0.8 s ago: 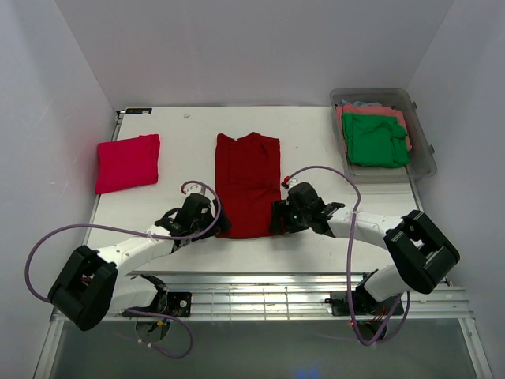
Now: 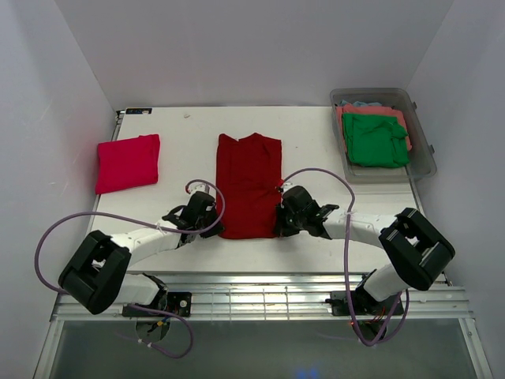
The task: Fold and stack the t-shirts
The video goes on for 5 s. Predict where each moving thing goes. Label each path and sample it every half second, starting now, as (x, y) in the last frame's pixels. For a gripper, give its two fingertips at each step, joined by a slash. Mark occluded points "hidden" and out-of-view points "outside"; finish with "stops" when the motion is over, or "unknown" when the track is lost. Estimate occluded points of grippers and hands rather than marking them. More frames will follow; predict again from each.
dark red t-shirt: (249, 187) (252, 215) (254, 205) (255, 194) stops
robot's left gripper: (223, 229)/(223, 229) (226, 258)/(226, 258) (226, 225)/(226, 225) (225, 193)/(225, 193) (230, 187)/(230, 187) (234, 173)/(234, 173) (213, 148)/(227, 143) (251, 190)/(251, 190) (255, 199)/(255, 199) (255, 203)/(255, 203) (247, 191)/(254, 191)
robot's right gripper: (275, 231)/(275, 231) (275, 262)/(275, 261) (275, 236)/(276, 236) (287, 202)/(287, 202) (285, 194)/(286, 194) (286, 181)/(287, 181) (281, 151)/(301, 147) (270, 185)/(270, 185) (262, 191)/(262, 191) (269, 135)/(269, 135) (278, 175)/(278, 175)

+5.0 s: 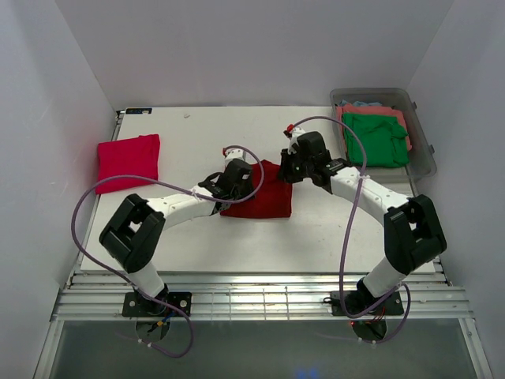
dark red t-shirt: (256, 190) (256, 190) (257, 191) (258, 191) (259, 191) (250, 190) (205, 172) (163, 155) (143, 154) (130, 155) (124, 161)
robot's left gripper: (247, 191)/(254, 191) (211, 189)/(232, 184) (219, 190)/(235, 184) (241, 194)/(256, 191) (250, 194)/(252, 194) (241, 193)/(241, 193) (189, 167)/(190, 167) (153, 139)/(153, 139) (130, 144)/(130, 144) (110, 150)/(113, 148) (69, 149)/(90, 133)
robot's right gripper: (278, 176)/(278, 176) (280, 198)/(280, 198) (281, 201)/(281, 201) (280, 202)/(280, 202) (278, 202)/(278, 202) (275, 206)/(281, 205) (281, 197)/(287, 195) (288, 212)/(295, 210) (290, 217)/(297, 215) (293, 222)/(300, 220) (296, 223)/(304, 221)

